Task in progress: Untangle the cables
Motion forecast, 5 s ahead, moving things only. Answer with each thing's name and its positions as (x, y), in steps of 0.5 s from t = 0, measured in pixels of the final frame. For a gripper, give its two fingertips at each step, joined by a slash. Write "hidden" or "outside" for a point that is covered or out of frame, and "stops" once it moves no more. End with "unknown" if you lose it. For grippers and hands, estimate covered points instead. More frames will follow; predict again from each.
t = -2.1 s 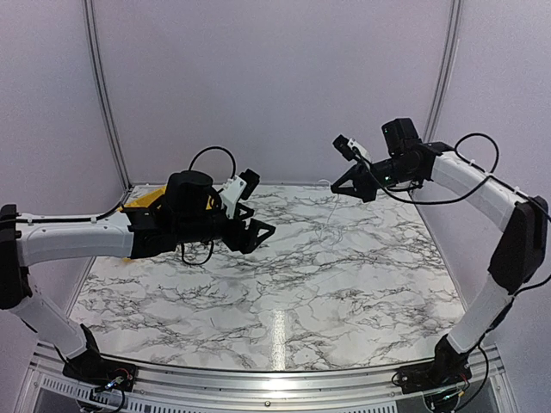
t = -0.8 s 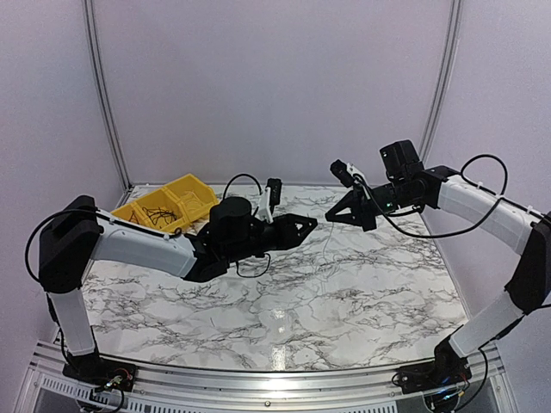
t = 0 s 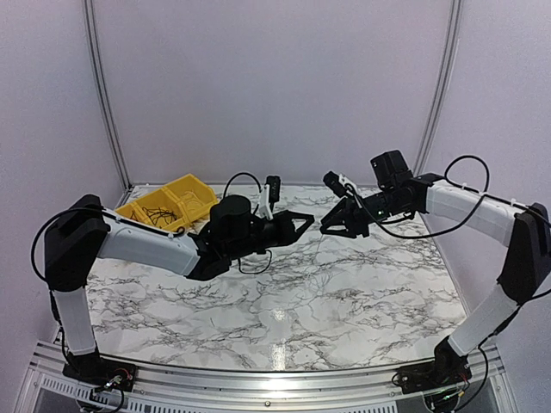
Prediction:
thin white cable: (317, 259) (291, 262) (271, 236) (217, 199) (167, 143) (141, 139) (176, 167) (197, 189) (194, 193) (195, 198) (195, 200)
thin white cable: (319, 280) (295, 282) (295, 277) (299, 269) (315, 266) (313, 274) (310, 278) stops
robot's left gripper: (312, 219)/(312, 219) (276, 230)/(276, 230) (225, 166)/(225, 166) (166, 113)/(166, 113) (122, 66)/(122, 66) (116, 59)/(116, 59) (170, 99)/(170, 99) (186, 129)/(186, 129) (177, 137)/(177, 137) (181, 159)/(181, 159) (190, 190)/(190, 190)
robot's right gripper: (321, 231)/(322, 224) (299, 290)/(301, 282) (303, 279)/(304, 277) (314, 270)/(314, 270) (328, 259)/(328, 259) (330, 259)/(333, 255) (338, 245)/(346, 235) (343, 243)/(351, 232) (344, 243)/(352, 231) (345, 244)/(353, 232) (344, 247)/(352, 235)

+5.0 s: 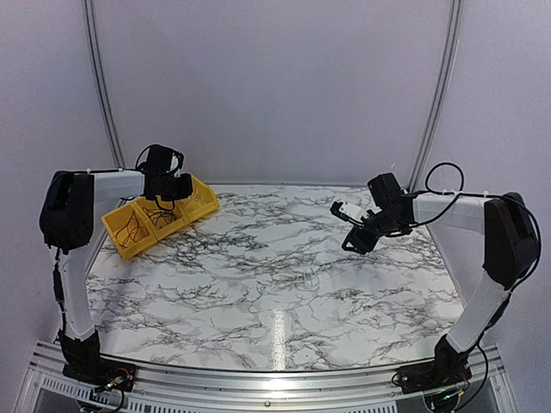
robot's left gripper: (191, 190)/(191, 190) (195, 182)/(195, 182) (192, 186)/(192, 186) (186, 189)/(194, 188) (171, 170)/(188, 169) (169, 167)/(186, 167) (238, 179)/(258, 184) (275, 246)/(291, 249) (292, 256)/(302, 255) (298, 262)/(305, 261) (304, 260)/(306, 260)
robot's right gripper: (344, 247)/(352, 235) (344, 250)/(352, 238) (344, 253)/(352, 241) (344, 255)/(352, 243) (345, 256)/(352, 244) (345, 256)/(352, 244) (342, 257)/(348, 246) (333, 265)/(338, 254) (333, 268)/(337, 257) stops

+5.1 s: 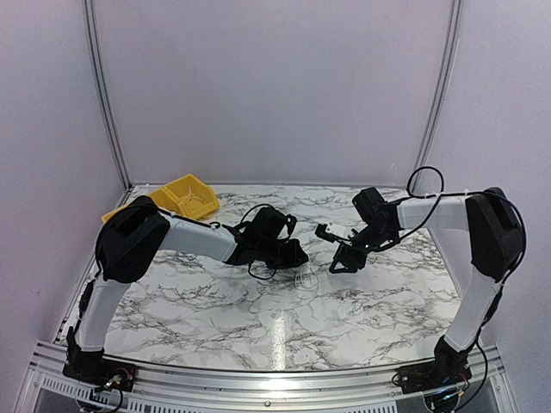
thin white cable: (309, 278) (309, 278) (308, 278) (304, 272) (294, 246) (273, 233) (265, 244) (274, 259) (285, 279) (291, 286) (294, 286)
robot's left gripper: (303, 261)/(307, 260) (301, 262)/(307, 261) (303, 262)/(305, 262) (283, 251)/(283, 251) (236, 194)/(236, 194) (202, 173)/(202, 173) (223, 212)/(223, 212) (261, 209)/(261, 209) (264, 251)/(264, 251) stops
robot's right gripper: (331, 271)/(335, 260) (327, 275)/(330, 266) (327, 274)/(329, 266) (329, 270)/(329, 269) (325, 256)/(325, 256) (329, 263)/(332, 257) (331, 265)/(334, 259) (331, 262)/(334, 256) (321, 275)/(323, 267) (310, 282)/(311, 271) (301, 298)/(302, 288)

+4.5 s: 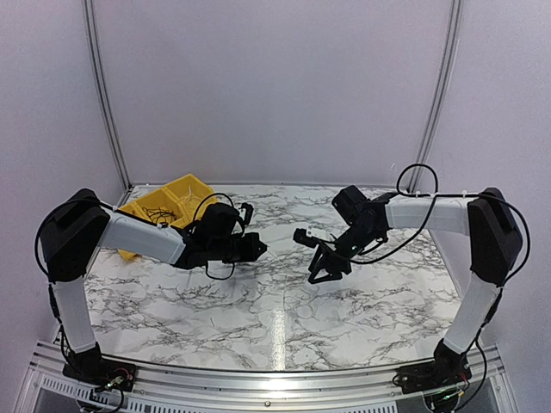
thin white cable: (291, 286) (294, 286) (295, 278) (297, 252) (246, 242) (196, 225) (190, 194) (194, 175) (192, 168) (190, 161) (190, 152)
robot's left gripper: (265, 249)/(265, 249) (266, 251)/(266, 251) (267, 251)/(267, 251) (227, 239)/(227, 239) (190, 207)/(190, 207) (175, 171)/(175, 171) (190, 136)/(190, 136) (179, 84)/(179, 84) (168, 86)/(168, 86) (177, 95)/(177, 95) (168, 57)/(168, 57)
robot's right gripper: (310, 282)/(311, 271) (301, 298)/(302, 288) (300, 287)/(300, 287) (340, 244)/(340, 244) (348, 243)/(348, 243) (334, 253)/(338, 245) (334, 258)/(339, 249) (334, 265)/(339, 256) (335, 270)/(340, 260) stops

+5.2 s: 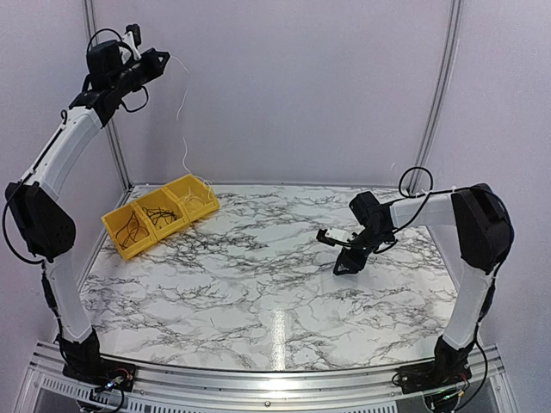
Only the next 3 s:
thin white cable: (189, 149) (189, 151) (192, 168) (196, 186) (196, 193) (195, 195) (195, 197)
robot's left gripper: (168, 56)/(168, 56) (166, 67)/(166, 67) (167, 102)/(167, 102) (183, 157)/(183, 157) (183, 180)/(183, 180) (181, 190)/(183, 189) (171, 192)/(181, 190)

